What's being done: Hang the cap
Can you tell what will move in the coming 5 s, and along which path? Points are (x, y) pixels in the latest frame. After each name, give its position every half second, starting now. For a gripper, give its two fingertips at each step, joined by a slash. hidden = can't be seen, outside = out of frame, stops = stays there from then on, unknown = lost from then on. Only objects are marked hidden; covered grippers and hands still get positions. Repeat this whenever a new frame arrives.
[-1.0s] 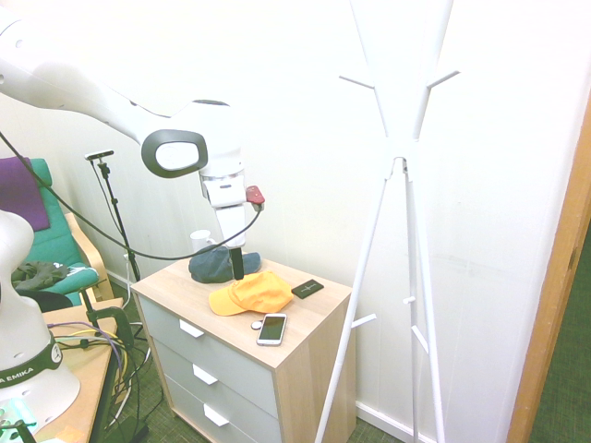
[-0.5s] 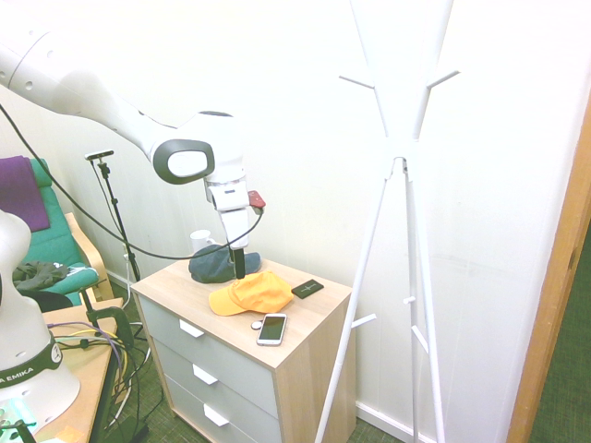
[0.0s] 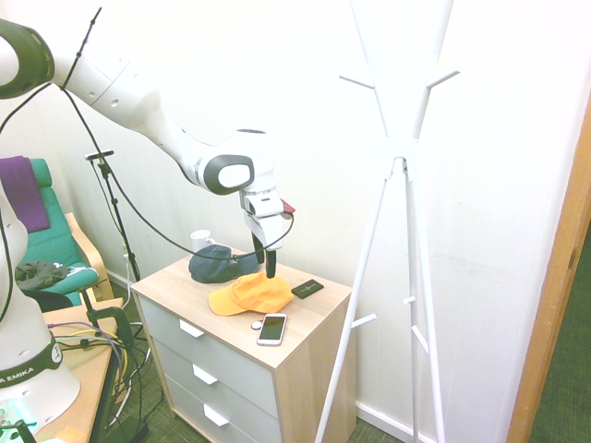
yellow baseball cap: (253, 293) (253, 293) (253, 293) (253, 293) (253, 293) (254, 294) (254, 295) (271, 286) (293, 264) (310, 237) (319, 195)
gripper: (269, 271)/(259, 258) (281, 271)/(270, 260) (282, 269)/(270, 260) (276, 269)/(264, 261) (274, 275)/(262, 266) (272, 275)/(264, 269) (271, 276)/(266, 274) (273, 266)/(272, 265) (289, 238)/(288, 238) (304, 206)/(302, 207) (311, 160)/(310, 162)

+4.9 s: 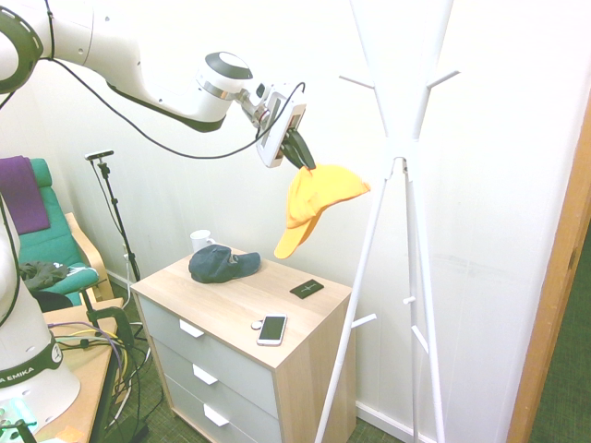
yellow baseball cap: (318, 201) (325, 171) (319, 130) (310, 99) (312, 87) (322, 88) (328, 110) (333, 122) (339, 130) (339, 133) (343, 139)
gripper: (309, 168)/(307, 170) (313, 136)/(313, 139) (303, 100)/(303, 104) (297, 63)/(297, 67) (285, 45)/(285, 50) (310, 51)/(310, 55) (311, 80)/(310, 84) (314, 75)/(312, 95) (318, 70)/(314, 105) (320, 67)/(314, 109) (320, 77)/(313, 114)

